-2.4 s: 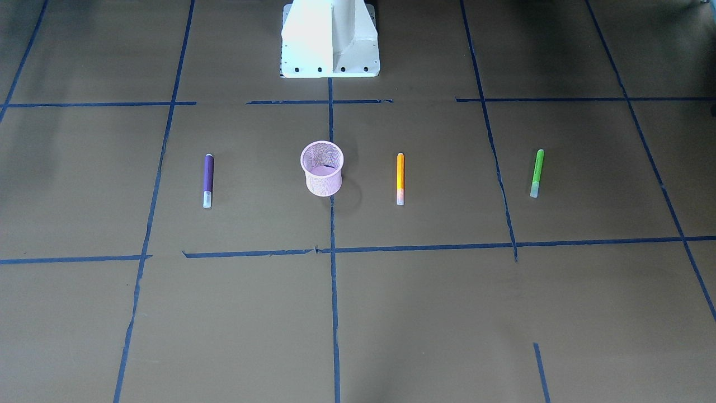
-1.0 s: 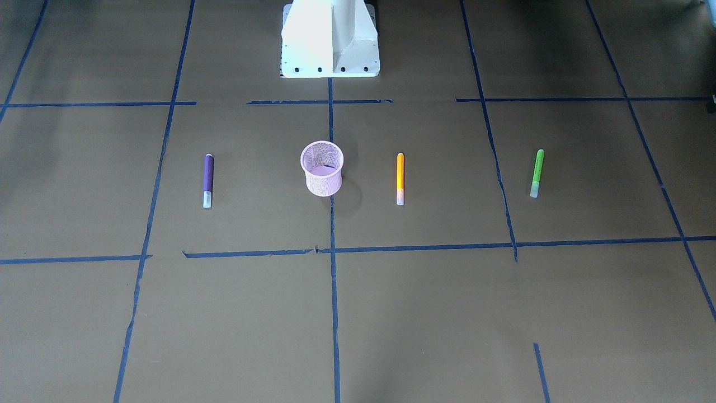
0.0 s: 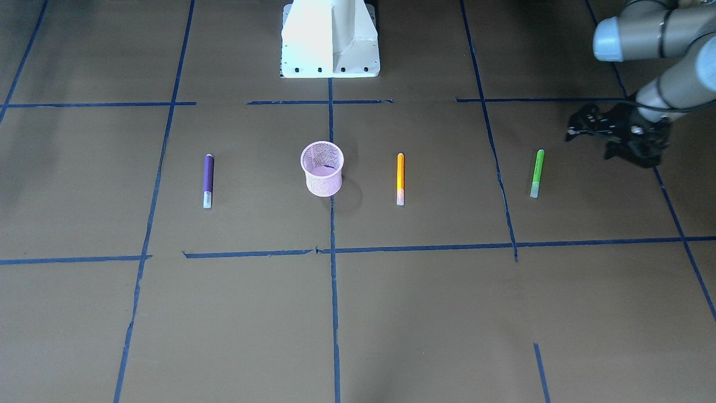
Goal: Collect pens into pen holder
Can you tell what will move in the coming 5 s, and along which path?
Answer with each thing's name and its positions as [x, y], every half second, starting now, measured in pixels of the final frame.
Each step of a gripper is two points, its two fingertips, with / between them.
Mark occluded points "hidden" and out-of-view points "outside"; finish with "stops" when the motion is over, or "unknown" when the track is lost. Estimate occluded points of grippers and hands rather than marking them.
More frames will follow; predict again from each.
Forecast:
green highlighter pen: [537, 174] [537, 174] [537, 174] [537, 174] [537, 174] [528, 175] [517, 177] [498, 176] [430, 156] [386, 143] [356, 142]
robot's left gripper: [585, 160]/[549, 143] [576, 173]/[540, 158] [562, 182]/[529, 168] [554, 181]/[528, 170] [549, 180]/[527, 171] [546, 180]/[530, 173] [540, 178]/[533, 176] [500, 182]/[493, 179] [428, 163]/[421, 160] [376, 147]/[368, 144] [350, 150]/[342, 147]

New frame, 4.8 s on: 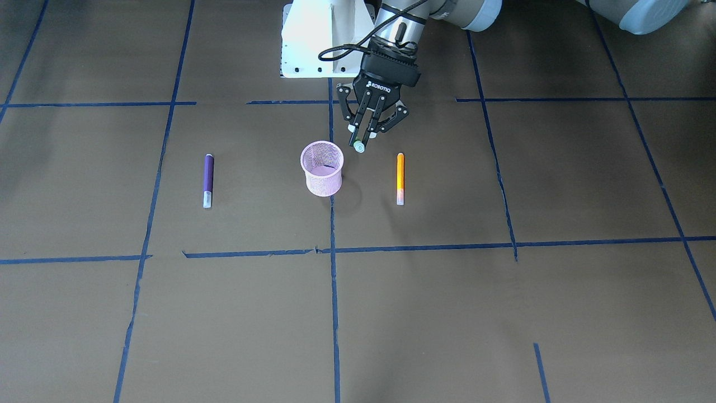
green highlighter pen: [364, 138] [345, 147] [327, 156] [325, 166] stops
robot's left gripper: [361, 148]/[353, 145] [334, 150]/[325, 148] [331, 156]/[320, 153] [347, 154]/[306, 145] [358, 161]/[314, 150] [432, 169]/[388, 161] [479, 165]/[434, 158] [482, 161]/[436, 153] [481, 160]/[436, 152] [481, 157]/[435, 149] [489, 150]/[443, 142]

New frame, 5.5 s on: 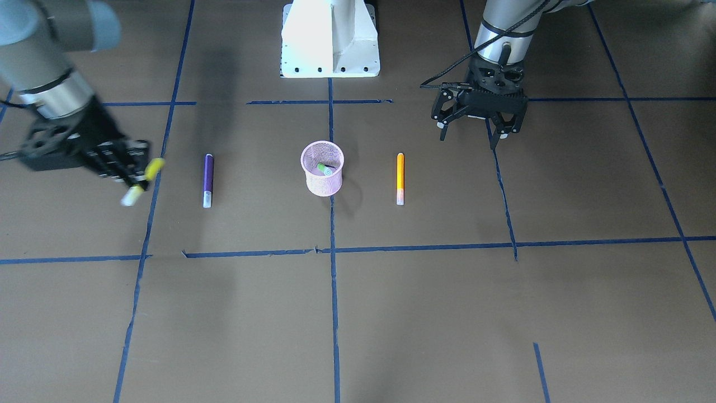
yellow highlighter pen: [142, 182] [205, 171] [269, 159] [315, 153] [314, 161] stops
robot's left gripper: [490, 147]/[444, 138] [488, 146]/[443, 138] [487, 146]/[441, 138] [485, 146]/[439, 138] [475, 152]/[430, 145] [451, 175]/[409, 169] [435, 181]/[396, 178] [427, 178]/[390, 174] [420, 180]/[383, 176] [418, 184]/[384, 179] [411, 185]/[387, 181]
robot's right gripper: [131, 189]/[123, 190] [268, 169]/[260, 170] [311, 153]/[302, 155] [318, 152]/[309, 154] [331, 142]/[293, 148] [323, 118]/[281, 129] [275, 124]/[235, 132] [253, 128]/[213, 134] [244, 128]/[204, 134] [235, 130]/[196, 134] [235, 132]/[196, 135]

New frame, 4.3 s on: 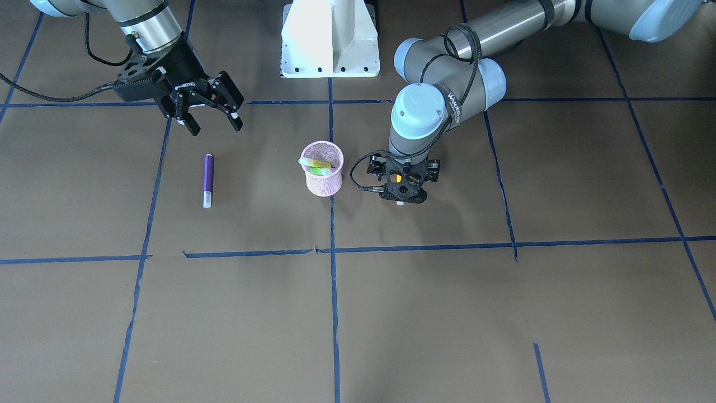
orange highlighter pen: [401, 179] [401, 179] [401, 179] [399, 179] [395, 178] [375, 175] [350, 161] [328, 142] [325, 149] [321, 156] [320, 158]
robot's left gripper: [418, 182]/[382, 178] [415, 185]/[385, 180] [411, 185]/[391, 182] [407, 186]/[396, 184] [400, 184]/[393, 183] [380, 179]/[373, 177] [343, 173]/[335, 170] [327, 153]/[319, 150] [334, 157]/[326, 153] [335, 156]/[318, 149] [343, 154]/[308, 138]
robot's right gripper: [237, 129]/[198, 134] [234, 131]/[195, 134] [235, 132]/[196, 135] [235, 132]/[196, 136] [235, 132]/[196, 136] [230, 130]/[191, 133] [214, 127]/[174, 131] [205, 131]/[165, 135] [204, 135]/[164, 139] stops

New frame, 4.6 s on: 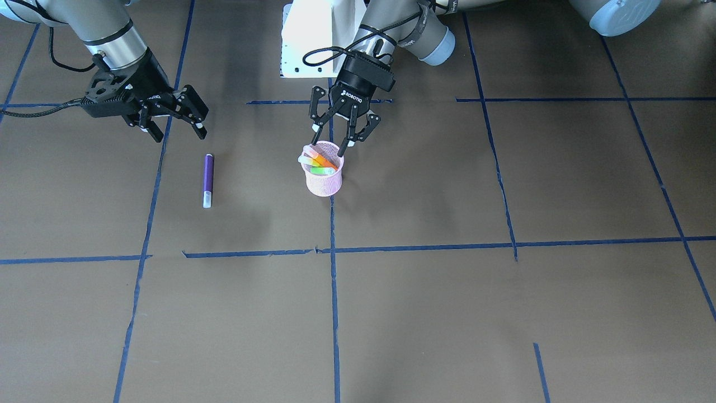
purple highlighter pen: [208, 181] [208, 181] [208, 181] [208, 181] [208, 181] [208, 181] [208, 181] [208, 181] [208, 181] [209, 181] [228, 173]
robot's left gripper: [336, 156]/[315, 146] [343, 153]/[307, 136] [369, 175]/[330, 158] [427, 190]/[387, 178] [447, 182]/[407, 170] [449, 177]/[408, 165] stops
robot's right gripper: [203, 137]/[163, 140] [199, 140]/[158, 144] [174, 160]/[134, 165] [198, 178]/[159, 181] [218, 172]/[181, 172] [224, 171]/[188, 172] [222, 176]/[196, 176] [220, 179]/[198, 179] [222, 183]/[200, 183] [216, 184]/[205, 184] [215, 183]/[208, 183]

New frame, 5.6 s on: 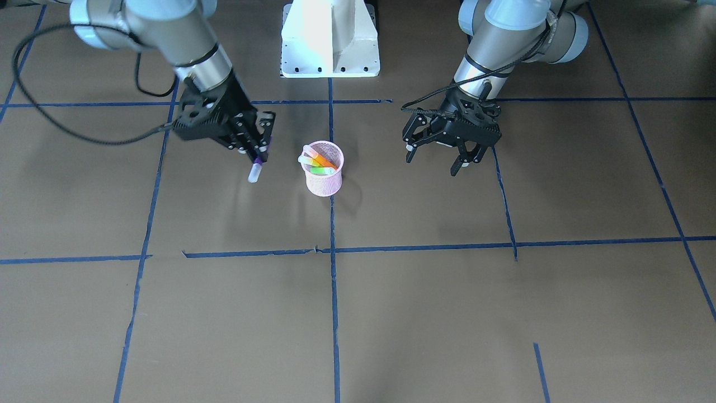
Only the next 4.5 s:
purple highlighter pen: [261, 158] [293, 152] [309, 153] [315, 156] [317, 160] stops
robot's left gripper: [450, 173]/[410, 161] [452, 173]/[411, 161] [455, 174]/[415, 162] [455, 174]/[415, 162] [454, 174]/[414, 162] [454, 174]/[414, 162] [456, 174]/[416, 163] [485, 179]/[445, 167] [560, 184]/[519, 171] [646, 179]/[601, 164]
robot's right gripper: [264, 160]/[256, 161] [304, 152]/[296, 153] [317, 154]/[309, 155] [322, 157]/[314, 157] [321, 161]/[314, 161] [322, 163]/[313, 163] [339, 141]/[300, 146] [290, 138]/[248, 143] [200, 162]/[156, 162] [78, 169]/[29, 172]

